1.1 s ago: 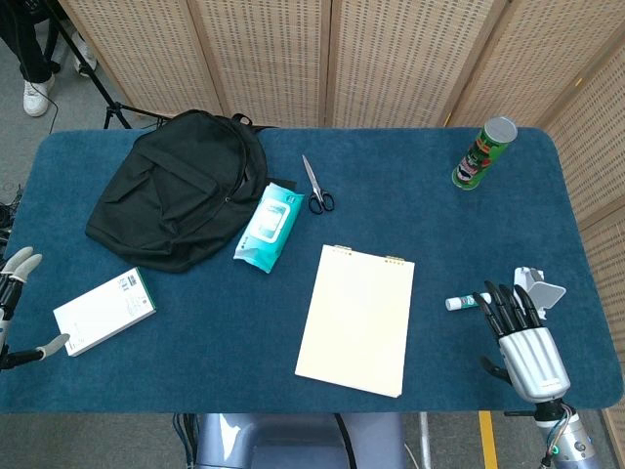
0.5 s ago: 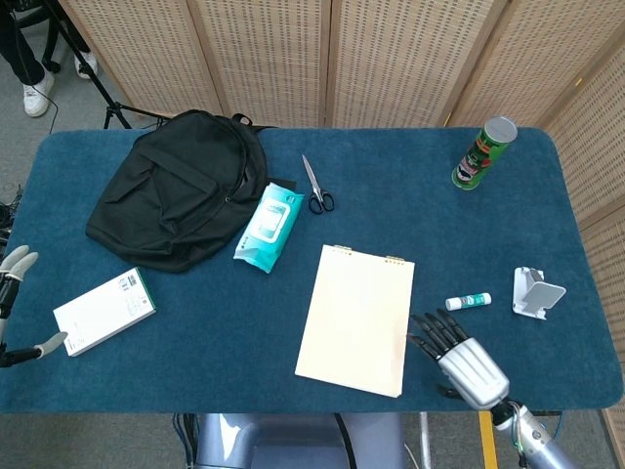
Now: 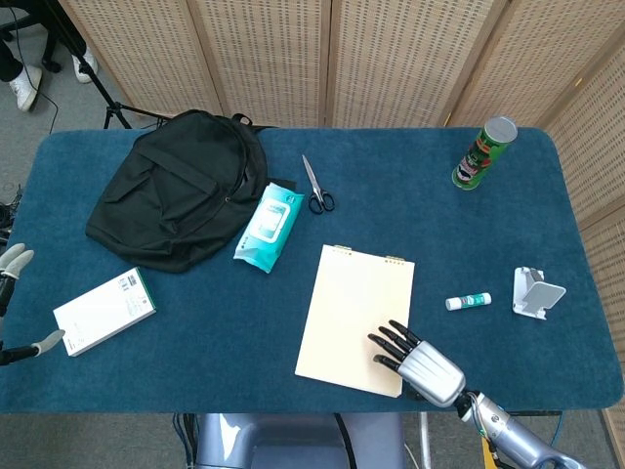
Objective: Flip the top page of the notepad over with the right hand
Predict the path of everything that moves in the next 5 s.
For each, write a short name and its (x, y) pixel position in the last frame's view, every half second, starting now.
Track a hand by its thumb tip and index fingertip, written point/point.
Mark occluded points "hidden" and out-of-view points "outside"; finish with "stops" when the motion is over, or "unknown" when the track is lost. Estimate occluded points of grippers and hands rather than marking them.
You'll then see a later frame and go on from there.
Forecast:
cream spiral notepad: (357, 320) (355, 319) (350, 314) (349, 313) (346, 309) (344, 306) (344, 304) (344, 303) (344, 308) (345, 315) (348, 314)
right robot hand: (410, 394)/(375, 358) (398, 391)/(368, 356) (383, 386)/(357, 351) (382, 373)/(355, 338) (377, 362)/(350, 330) (372, 355)/(348, 329) (370, 350)/(351, 328) (370, 350)/(351, 328) (369, 353)/(350, 334) (365, 345)/(349, 332) (369, 313)/(357, 303)

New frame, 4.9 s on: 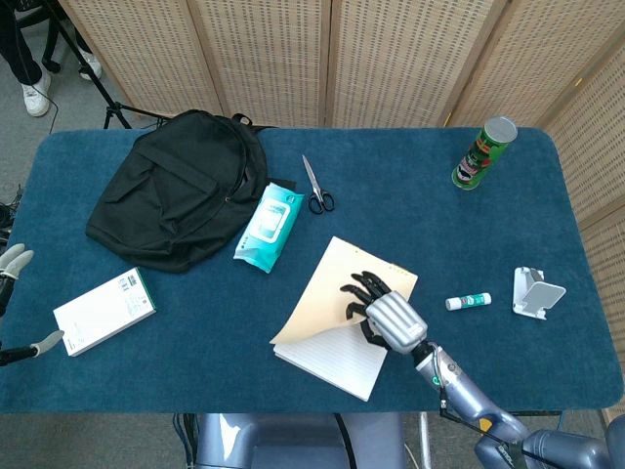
cream spiral notepad: (346, 318) (358, 302) (390, 284) (398, 269) (399, 259) (395, 245) (388, 241) (387, 232) stops
left robot hand: (62, 332)/(32, 252) (60, 331)/(28, 252) (61, 331)/(29, 252) (60, 331)/(29, 251) (58, 330)/(27, 249) (54, 319)/(19, 240) (53, 310)/(17, 232) (58, 311)/(22, 233) (61, 315)/(28, 237) (66, 323)/(37, 243) (68, 327)/(42, 248)
right robot hand: (362, 324)/(349, 317) (395, 267)/(390, 251) (430, 241)/(436, 234) (443, 227)/(451, 218) (441, 207)/(451, 198) (432, 179)/(444, 170) (409, 164)/(419, 152) (390, 165)/(432, 120) (389, 174)/(432, 120) (393, 204)/(423, 142) (430, 248)/(441, 178)

